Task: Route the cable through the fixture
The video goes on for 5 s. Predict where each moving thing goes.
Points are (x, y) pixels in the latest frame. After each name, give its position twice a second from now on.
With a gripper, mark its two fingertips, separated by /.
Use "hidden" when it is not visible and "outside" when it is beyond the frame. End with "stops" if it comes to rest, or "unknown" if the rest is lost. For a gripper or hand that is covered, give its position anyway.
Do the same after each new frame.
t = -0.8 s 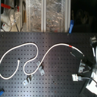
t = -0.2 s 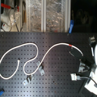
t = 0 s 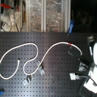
robot's right gripper: (84, 64)/(85, 63) (83, 64)/(83, 63) (82, 64)/(82, 63) (81, 65)/(81, 64) (78, 63)/(78, 62) (77, 65)/(78, 64) (77, 64)/(77, 63) (76, 65)/(76, 64) (76, 65)/(76, 64) (76, 65)/(76, 64) (75, 65)/(75, 64)

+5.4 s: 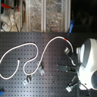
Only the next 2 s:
robot's right gripper: (75, 65)/(75, 64) (73, 64)/(73, 63) (74, 65)/(74, 64) (75, 67)/(75, 66) (73, 67)/(73, 66)

